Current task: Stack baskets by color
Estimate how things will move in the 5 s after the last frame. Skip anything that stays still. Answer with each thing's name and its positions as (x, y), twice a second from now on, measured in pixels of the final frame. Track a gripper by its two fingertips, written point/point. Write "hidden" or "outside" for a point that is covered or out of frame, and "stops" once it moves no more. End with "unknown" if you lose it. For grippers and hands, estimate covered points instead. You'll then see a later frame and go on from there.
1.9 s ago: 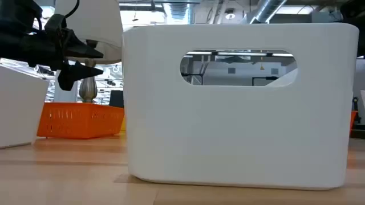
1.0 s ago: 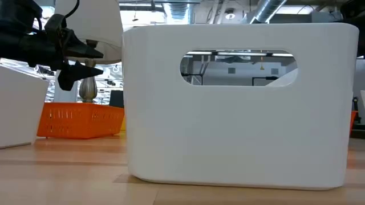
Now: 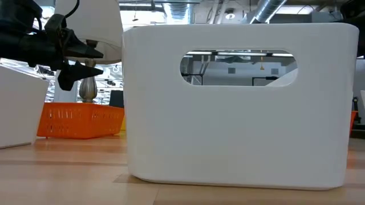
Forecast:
white plastic bin: (240, 106) (240, 106) (240, 106) (240, 106) (240, 106) (240, 106) (240, 106) (240, 106) (240, 106) (240, 106) (197, 82)
robot's left gripper: (103, 72)/(103, 58) (103, 73)/(103, 56) (103, 71)/(104, 52) (103, 71)/(105, 50) (101, 8)/outside outside (145, 18)/outside (144, 66)/(172, 45) (134, 113)/(168, 97) (141, 130)/(175, 117) (152, 125)/(159, 123)
robot's right gripper: (322, 32)/(302, 43) (322, 32)/(302, 43) (322, 33)/(302, 42) (308, 29)/(295, 40) (297, 28)/(291, 45) stops

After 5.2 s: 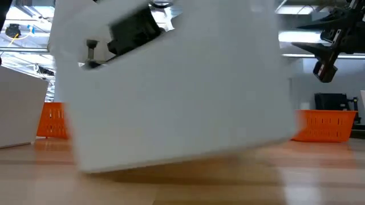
white plastic bin: (176, 69) (205, 20) (120, 6) (48, 6) (31, 15) (27, 26) (23, 37) (23, 48) (22, 71) (22, 79) (22, 79)
white plastic bin: (14, 107) (14, 107) (14, 107) (14, 107) (15, 107) (16, 107) (18, 107) (21, 106) stops
robot's left gripper: (158, 123)/(159, 123) (164, 70)/(164, 70) outside outside outside outside outside outside outside outside outside
robot's right gripper: (297, 28)/(292, 45) (297, 31)/(292, 47) (297, 34)/(292, 50) (296, 35)/(292, 50) (296, 35)/(292, 50) (296, 35)/(292, 50) (296, 35)/(292, 50) (296, 35)/(292, 50) (296, 35)/(292, 50) (297, 34)/(293, 50) outside/(318, 2)

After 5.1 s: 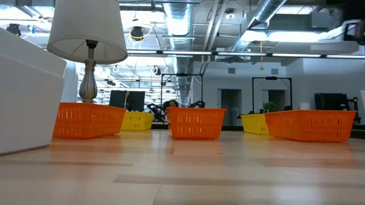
white plastic bin: (364, 101) (364, 101) (364, 101) (347, 97) (297, 73) (228, 38) (219, 52) (216, 58) (215, 61) (214, 58) (205, 42)
robot's left gripper: outside (109, 2)/outside (115, 15)/(124, 6) (120, 15)/(129, 5) (125, 13)/(133, 2) (156, 15)/outside (179, 45)/(193, 31) (185, 56)/(197, 46) (186, 56)/(187, 55) (182, 59)/(182, 59) (184, 55)/(185, 55)
robot's right gripper: outside/(339, 6) outside outside outside (317, 55)/(317, 55) (241, 37)/(241, 37) (233, 48)/(233, 48) (226, 54)/(226, 54) (225, 50)/(225, 50) (223, 48)/(225, 49) (228, 13)/(236, 25)

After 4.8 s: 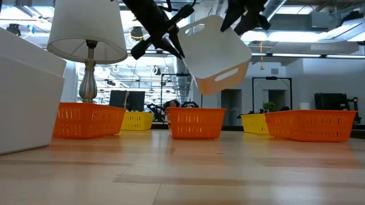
white plastic bin: (214, 54) (190, 24) (102, 1) (45, 2) (29, 4) (25, 5) (22, 5) (23, 7) (24, 9) (24, 14) (24, 22)
robot's left gripper: (183, 58)/(183, 58) (164, 30)/(164, 30) outside outside outside outside outside outside outside outside outside
robot's right gripper: (222, 31)/(230, 39) outside/(255, 6) outside/(264, 11) (253, 7)/(259, 19) stops

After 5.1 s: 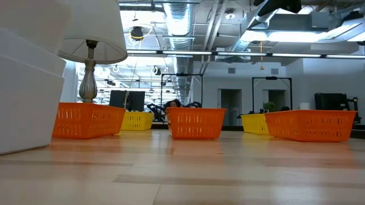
white plastic bin: (24, 24) (22, 57) stops
robot's left gripper: outside outside outside (20, 4)/outside (108, 18)/(119, 6) (94, 60)/(111, 53) (75, 90)/(93, 86) (73, 98)/(90, 94) (70, 103)/(86, 100) (64, 91)/(78, 91) (57, 110)/(72, 109)
robot's right gripper: (255, 5)/(259, 16) (255, 5)/(259, 16) (255, 5)/(259, 16) (255, 5)/(259, 16) (262, 29)/(269, 37) (286, 65)/(295, 68) (293, 67)/(303, 69) stops

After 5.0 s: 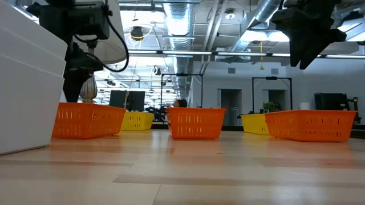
orange slotted basket: (80, 120) (78, 115) (108, 87) (168, 54) (182, 67) (193, 77) (199, 84) (198, 87) (193, 88) (190, 97) (190, 112)
robot's left gripper: (57, 110)/(72, 109) (47, 122)/(53, 122) (100, 88)/(100, 88) (157, 74)/(157, 74) (162, 100)/(162, 100) (173, 88)/(173, 88) (174, 100)/(174, 100) (169, 108)/(169, 108) (167, 108)/(167, 108) (168, 104)/(173, 101) (164, 107)/(177, 99)
robot's right gripper: (293, 67)/(303, 69) (293, 67)/(303, 69) (293, 67)/(302, 69) (292, 67)/(301, 69) (292, 67)/(301, 69) (292, 67)/(301, 69) (291, 67)/(300, 69) (292, 67)/(300, 69) (292, 67)/(300, 69) (291, 67)/(299, 69) (302, 70)/(312, 71)

